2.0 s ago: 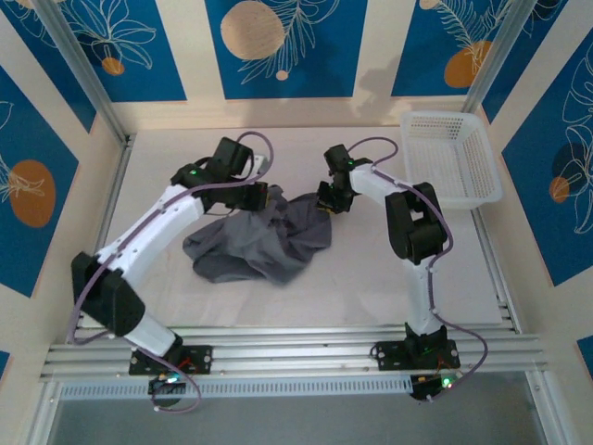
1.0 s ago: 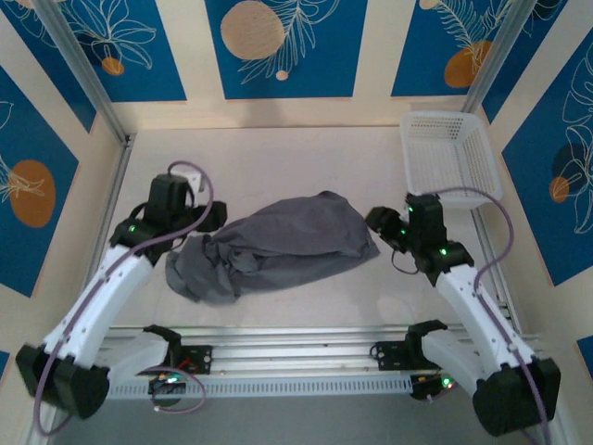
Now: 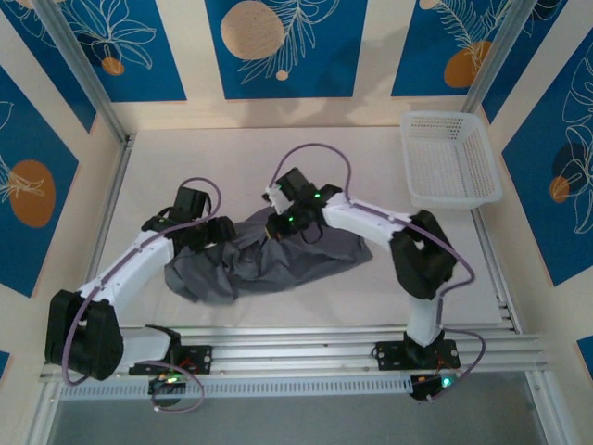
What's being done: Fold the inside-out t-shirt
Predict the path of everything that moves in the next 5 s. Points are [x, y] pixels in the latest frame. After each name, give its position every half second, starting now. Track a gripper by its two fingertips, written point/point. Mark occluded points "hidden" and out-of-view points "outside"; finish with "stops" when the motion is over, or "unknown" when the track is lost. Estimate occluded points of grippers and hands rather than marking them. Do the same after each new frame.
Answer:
gray t-shirt: [268, 252] [279, 246] [278, 243] [278, 244] [280, 246] [289, 242] [304, 250] stops
robot's left gripper: [212, 240]/[230, 232] [241, 240]/[257, 234] [246, 231]/[246, 231] [251, 210]/[251, 210] [251, 211]/[251, 211] [229, 213]/[230, 213] [215, 207]/[230, 206] [252, 239]/[281, 241] [282, 212]/[282, 212] stops
robot's right gripper: [271, 232]/[271, 232] [278, 213]/[279, 213] [311, 215]/[311, 215] [299, 235]/[316, 232] [281, 224]/[294, 217] [290, 212]/[290, 212] [299, 203]/[299, 203] [301, 200]/[301, 200] [331, 194]/[332, 195] [331, 203]/[341, 199] [293, 225]/[307, 209]

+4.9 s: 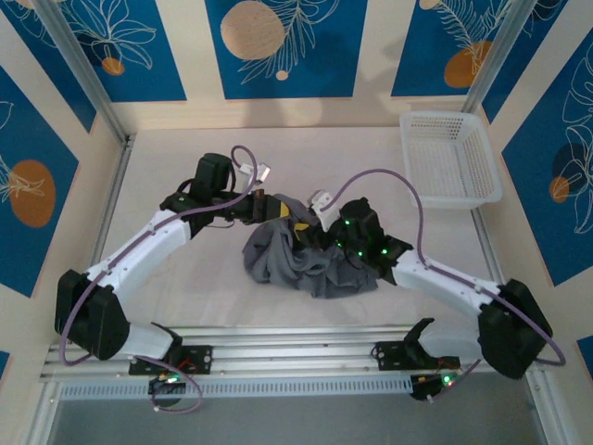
robot's left gripper: [286, 212]/[287, 212] [277, 209]/[278, 208] [266, 198]/[277, 197] [258, 223]/[264, 223] [285, 225]/[299, 229] [293, 217]/[302, 220] [298, 211]/[298, 211] [294, 204]/[294, 204] [295, 205]/[295, 205] [280, 190]/[283, 190] [271, 193]/[281, 200]
robot's right gripper: [298, 225]/[312, 210] [291, 221]/[291, 221] [297, 218]/[298, 217] [302, 208]/[303, 208] [302, 209]/[303, 208] [301, 210]/[302, 210] [315, 198]/[318, 198] [335, 215]/[345, 209] [313, 219]/[326, 202] [309, 198]/[309, 197] [309, 187]/[309, 187]

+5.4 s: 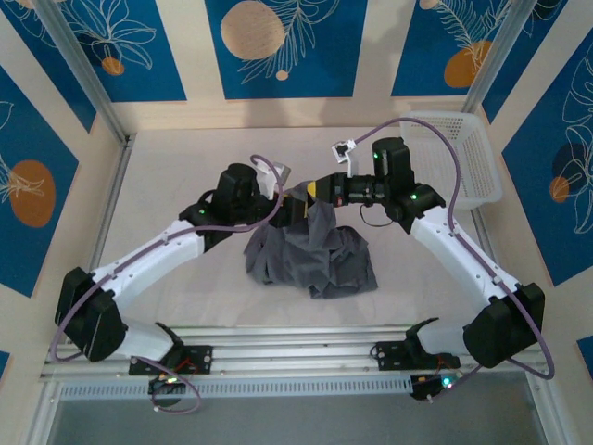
robot's left gripper: [294, 201]/[307, 207] [295, 192]/[311, 199] [291, 187]/[291, 187] [288, 195]/[288, 195] [252, 170]/[252, 170] [252, 212]/[254, 212] [275, 220]/[289, 221] [274, 218]/[288, 220] [274, 216]/[289, 218] [274, 216]/[289, 218] [280, 217]/[294, 219]
robot's right gripper: [309, 188]/[309, 188] [307, 190]/[307, 190] [328, 189]/[329, 188] [302, 206]/[317, 197] [329, 217]/[346, 213] [314, 258]/[325, 255] [345, 226]/[358, 231] [331, 231]/[344, 234] [335, 235]/[343, 236] [339, 231]/[340, 231] [342, 195]/[343, 195]

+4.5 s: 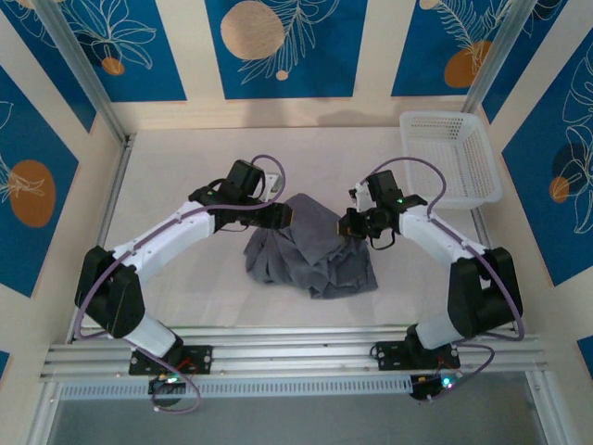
gray t-shirt: [308, 251] [311, 246] [314, 241] [310, 229] [279, 190] [265, 200] [263, 225] [263, 222] [262, 217] stops
robot's left gripper: [274, 216]/[289, 218] [280, 217]/[295, 219] [271, 257]/[298, 264] [243, 203]/[243, 203] [216, 138]/[216, 138] [249, 144]/[258, 145] [283, 213]/[301, 225] [268, 232]/[290, 246] [248, 232]/[248, 232] [255, 225]/[272, 233] [195, 256]/[205, 250]
robot's right gripper: [339, 231]/[340, 231] [342, 195]/[343, 195] [348, 179]/[349, 180] [378, 185]/[379, 186] [379, 174]/[380, 174] [338, 203]/[338, 203] [323, 224]/[324, 225] [347, 210]/[347, 210] [370, 224]/[370, 224] [355, 229]/[355, 230] [375, 208]/[375, 209]

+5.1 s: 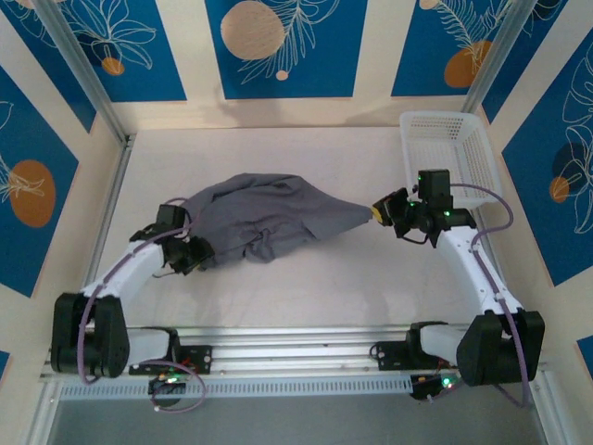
gray t-shirt: [263, 217] [263, 217] [263, 217] [265, 220] [277, 222] [309, 154] [304, 229] [297, 236] [296, 235] [296, 235] [295, 191]
robot's left gripper: [199, 264]/[210, 256] [189, 258]/[199, 252] [189, 257]/[194, 254] [192, 264]/[198, 261] [177, 214]/[177, 214] [144, 92]/[144, 92] [197, 241]/[199, 240] [188, 252]/[192, 250] [198, 281]/[207, 277] [204, 283]/[212, 279] [199, 192]/[199, 192]
robot's right gripper: [374, 208]/[374, 209] [375, 207]/[375, 208] [374, 208]/[374, 208] [375, 209]/[375, 209] [417, 174]/[417, 175] [490, 75]/[490, 76] [413, 227]/[413, 227] [404, 214]/[404, 215] [397, 215]/[397, 215] [396, 215]/[396, 216] [421, 153]/[421, 153]

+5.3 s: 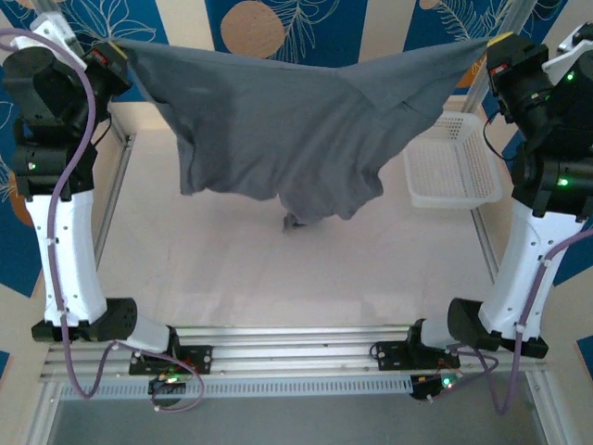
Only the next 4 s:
gray t-shirt: [294, 124] [301, 147] [308, 171] [315, 194] [288, 220] [282, 232] [281, 228] [280, 223] [278, 217]
robot's left gripper: [116, 49]/[116, 49] [114, 47]/[114, 47] [55, 33]/[55, 33] [146, 66]/[146, 66] [181, 116]/[199, 104] [214, 167]/[214, 167] [228, 209]/[228, 209] [227, 184]/[227, 184] [204, 167]/[213, 161]
robot's right gripper: [496, 40]/[496, 40] [511, 16]/[511, 17] outside outside [362, 68]/[375, 91] [356, 144]/[367, 157] [348, 211]/[348, 211] [340, 183]/[340, 183] [360, 189]/[363, 191]

